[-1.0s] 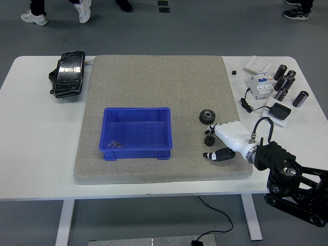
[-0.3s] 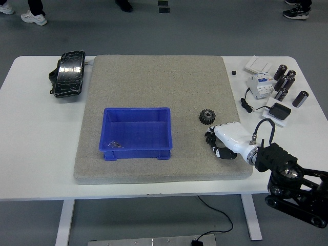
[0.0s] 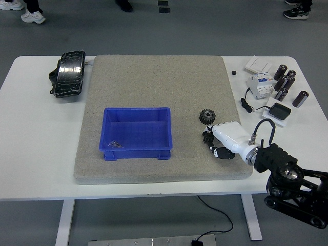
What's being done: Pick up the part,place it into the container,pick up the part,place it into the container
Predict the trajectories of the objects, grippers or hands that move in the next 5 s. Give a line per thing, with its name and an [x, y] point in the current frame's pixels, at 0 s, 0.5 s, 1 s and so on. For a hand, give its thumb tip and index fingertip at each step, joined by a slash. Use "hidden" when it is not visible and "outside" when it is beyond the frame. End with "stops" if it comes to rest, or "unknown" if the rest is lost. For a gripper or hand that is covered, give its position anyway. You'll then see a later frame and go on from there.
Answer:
small black gear: [208, 137] [189, 110] [158, 108] hidden hidden hidden hidden hidden hidden hidden hidden
large black gear: [207, 117] [207, 117] hidden [207, 117] [207, 117] [207, 117] [207, 117] [206, 118] [205, 119] [204, 120] [199, 113]
white and black robot hand: [209, 142]/[204, 134] [187, 116]/[183, 106] [157, 113]/[152, 104] [154, 123]/[150, 106] [178, 114]/[176, 95] [198, 116]/[199, 91] [203, 128]/[204, 100] [204, 127]/[204, 107] [203, 125]/[203, 110] [202, 126]/[201, 111] [197, 120]/[196, 104]

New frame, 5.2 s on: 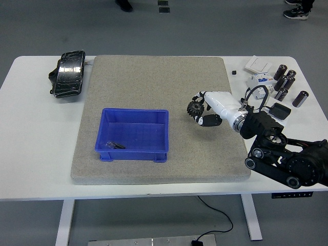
large black gear: [195, 109] [166, 113] [147, 124] [149, 131] [154, 145] stops
white and black robot hand: [194, 115]/[193, 99] [166, 121]/[163, 102] [146, 132]/[141, 113] [146, 135]/[142, 113] [146, 136]/[144, 106] [175, 102]/[182, 77] [197, 90]/[204, 75] [206, 86]/[210, 78] [215, 82]/[214, 79] [234, 77]/[221, 80] [250, 73]/[227, 78]

